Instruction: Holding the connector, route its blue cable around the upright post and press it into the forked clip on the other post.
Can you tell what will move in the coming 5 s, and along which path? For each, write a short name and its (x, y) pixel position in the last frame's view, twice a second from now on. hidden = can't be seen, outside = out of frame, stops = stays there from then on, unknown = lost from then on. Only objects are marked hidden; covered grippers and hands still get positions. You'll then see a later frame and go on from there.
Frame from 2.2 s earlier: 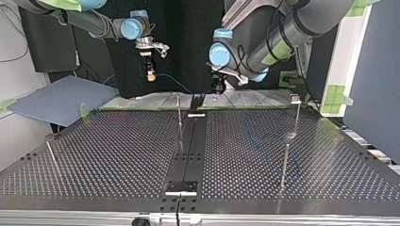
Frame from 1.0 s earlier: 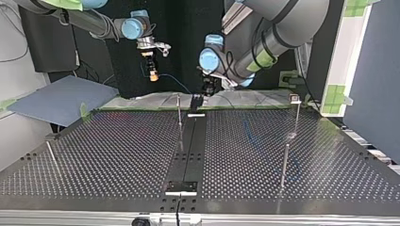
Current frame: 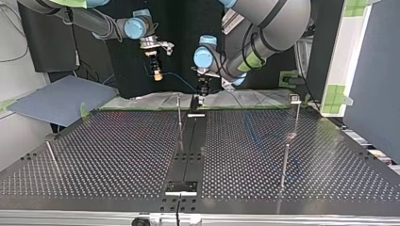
robot's left gripper: (202, 100) (201, 100) (199, 99) (198, 96) (197, 96) (199, 96) (199, 99) (197, 99) (195, 98) (192, 99) (190, 103)
robot's right gripper: (159, 76) (160, 75) (162, 75) (164, 75) (164, 74) (164, 74) (164, 76) (160, 80) (152, 85) (145, 86) (141, 89)

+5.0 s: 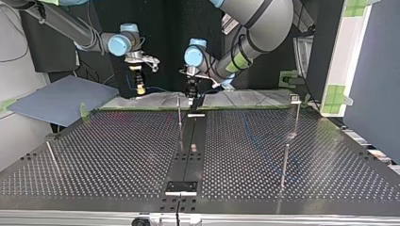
blue cable with connector: (246, 124) (244, 127) (242, 129) (239, 131) (237, 133) (235, 134) (235, 134) (235, 133) (235, 133) (236, 132) (236, 129)
robot's left gripper: (190, 103) (197, 104) (200, 107) (201, 111) (205, 119) (208, 122) (210, 124) (210, 124) (211, 124) (212, 118) (206, 114)
robot's right gripper: (141, 89) (137, 89) (134, 90) (131, 92) (129, 100) (125, 106) (125, 109) (125, 108) stops

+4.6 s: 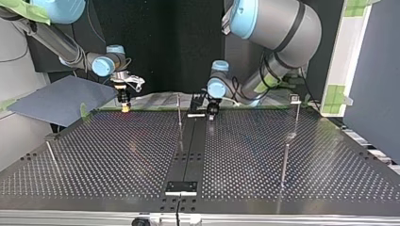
blue cable with connector: (236, 132) (236, 129) (235, 126) (234, 125) (233, 123) stops
robot's left gripper: (211, 117) (206, 110) (213, 101) (206, 97) (198, 92) (190, 87) (182, 85) (179, 82) (181, 84) (178, 88) (183, 89)

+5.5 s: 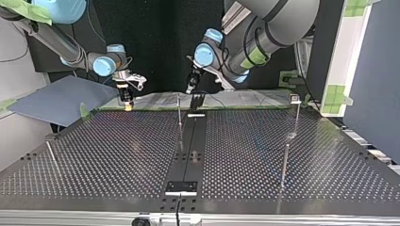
robot's left gripper: (189, 89) (195, 91) (199, 92) (197, 96) (191, 92) (190, 91) (189, 91) (188, 87) (186, 84) (190, 79) (195, 72)

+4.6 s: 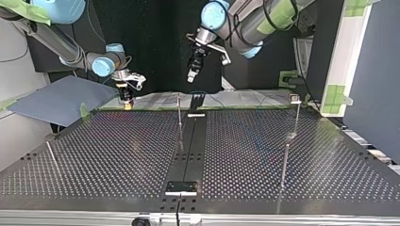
blue cable with connector: (233, 122) (233, 122) (233, 122) (233, 122) (231, 122) (226, 123) (221, 124) (217, 124) (213, 123) (210, 121) (208, 120)
robot's left gripper: (190, 78) (197, 70) (206, 65) (220, 57) (223, 53) (222, 55) (226, 55) (230, 56) (232, 57) stops
robot's right gripper: (129, 105) (130, 104) (131, 104) (129, 104) (125, 106) (123, 107) (112, 114) (100, 122) (72, 127) (46, 128) (44, 122)

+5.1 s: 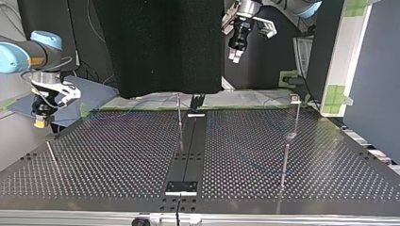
robot's right gripper: (44, 121) (48, 123) (48, 126) (48, 133) (48, 130) (52, 130) (50, 132) (50, 133) stops

